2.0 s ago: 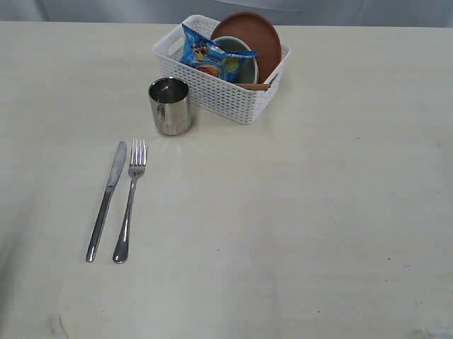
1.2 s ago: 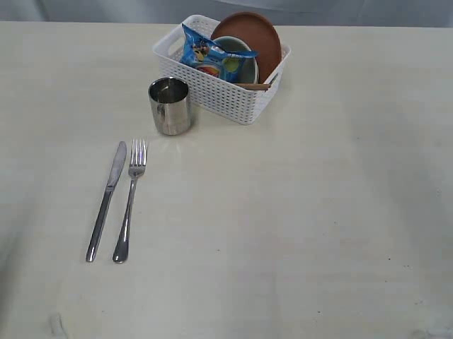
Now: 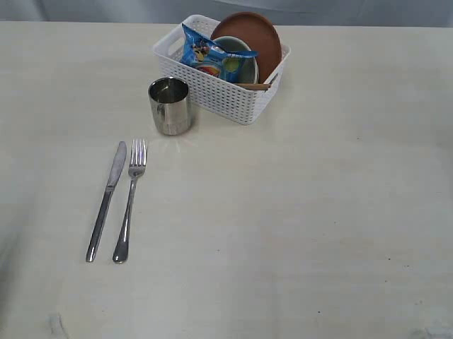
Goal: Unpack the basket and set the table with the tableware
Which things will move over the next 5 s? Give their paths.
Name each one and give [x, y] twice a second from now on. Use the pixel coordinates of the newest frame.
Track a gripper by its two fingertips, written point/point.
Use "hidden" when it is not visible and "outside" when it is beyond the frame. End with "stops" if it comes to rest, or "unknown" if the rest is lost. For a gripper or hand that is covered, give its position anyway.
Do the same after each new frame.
white plastic basket: [222, 70] [222, 70] [222, 70] [225, 67] [232, 62] [234, 61] [234, 61] [224, 57] [205, 50] stops
brown round plate: [246, 48] [246, 48] [246, 48] [251, 42] [265, 21] [292, 12] [339, 37] [312, 72] [280, 88] [291, 109] [283, 124]
blue bag of chips: [213, 58] [213, 58] [213, 58] [217, 53] [225, 45] [229, 41] [233, 37] [229, 34] [205, 29] stops
pale ceramic bowl: [231, 64] [231, 64] [230, 64] [234, 60] [243, 55] [249, 53] [250, 53] [244, 49] [222, 42] stops
wooden chopstick: [226, 84] [226, 84] [226, 84] [226, 81] [229, 75] [232, 73] [232, 73] [224, 69] [205, 62] stops
wooden chopstick: [228, 82] [228, 82] [228, 82] [228, 78] [230, 73] [234, 71] [234, 71] [226, 67] [206, 60] stops
dark brown wooden spoon: hidden hidden hidden hidden hidden hidden [219, 65] [213, 62] [195, 55] stops
robot's right gripper: outside [271, 28]/[292, 23] [260, 36]/[272, 33] [261, 35]/[268, 32] outside outside [366, 3]/[375, 2] [332, 63]/[339, 66] [302, 75]/[309, 78] [313, 93]/[320, 96] [305, 103]/[323, 110]

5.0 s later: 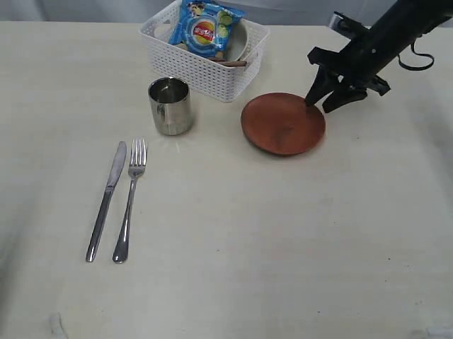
wooden chopstick: [205, 62] [205, 62] [205, 62] hidden hidden [219, 6] [304, 27] [378, 94] [379, 123] [372, 130] [372, 130]
wooden chopstick: [206, 60] [206, 60] [206, 60] hidden hidden [222, 4] [308, 24] [383, 94] [391, 123] [389, 130] [389, 130]
robot's right gripper: [305, 103]/[323, 110] [280, 22]/[299, 23] [228, 52]/[245, 33] [234, 71]/[245, 59] [252, 58]/[254, 55] [269, 20]/[272, 16] [338, 18]/[342, 15] [428, 130]/[433, 128] [402, 175]/[408, 174] [382, 141]/[413, 139] outside

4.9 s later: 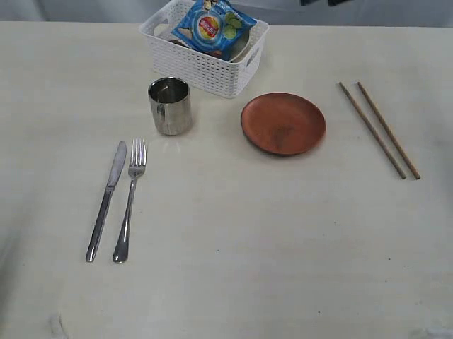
blue bag of chips: [212, 27] [212, 28] [215, 20] [255, 5] [289, 32] [296, 98] [277, 110] [279, 111] stops
robot's right gripper: [295, 1]/[323, 2] [214, 17]/[242, 12] [222, 7]/[223, 7] outside outside [317, 80]/[318, 80] [287, 101]/[287, 101] [279, 60]/[302, 63] outside [190, 35]/[212, 40] [204, 50]/[226, 52]

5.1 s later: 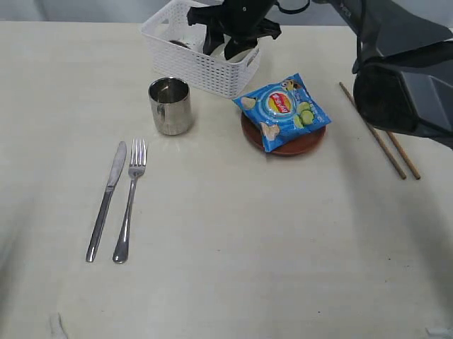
dark brown wooden spoon: [196, 54] hidden hidden hidden [395, 113] [392, 193] stops
robot's right gripper: [201, 53]/[223, 56] [200, 62]/[211, 64] [206, 47]/[211, 47] outside [411, 133]/[418, 134] [404, 205]/[411, 207] [384, 204]/[415, 209] [322, 3]/[348, 11] [240, 21]/[263, 22] [238, 30]/[261, 29] [235, 31]/[257, 30]

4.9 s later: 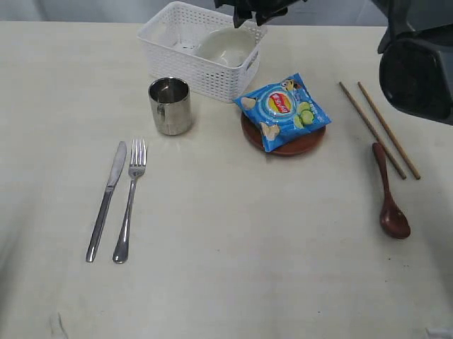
white plastic basket: [202, 52] [207, 54] [213, 57] stops
pale ceramic bowl: [225, 51] [222, 55] [219, 59] [216, 36] [213, 6] [247, 23] [289, 145] [275, 191] [255, 202] [245, 198] [242, 194]
robot's right gripper: [234, 25]/[257, 23] [231, 43]/[253, 41] [232, 62]/[249, 60] [233, 24]/[236, 24] outside [276, 21]/[278, 21] [316, 137]/[319, 137] [303, 203]/[306, 203] [278, 204]/[280, 204] [261, 187]/[282, 182] [242, 79]/[277, 78]

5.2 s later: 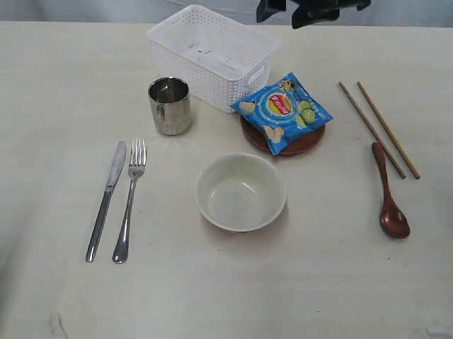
white plastic basket: [212, 58] [207, 57] [179, 53] [135, 48] stops
brown round plate: [283, 124] [283, 124] [283, 124] [283, 124] [283, 124] [283, 124] [281, 124] [275, 122] stops
blue bag of chips: [281, 112] [281, 112] [281, 112] [281, 112] [281, 112] [281, 112] [272, 108] [266, 107] stops
robot's right gripper: [261, 17]/[295, 25] [255, 30]/[279, 45] [212, 15]/[233, 34] outside [385, 52]/[418, 65] [319, 113]/[350, 123] [295, 127]/[322, 137] [292, 123]/[318, 131] [376, 177]/[412, 180] [364, 178]/[398, 181] [374, 183]/[381, 184]

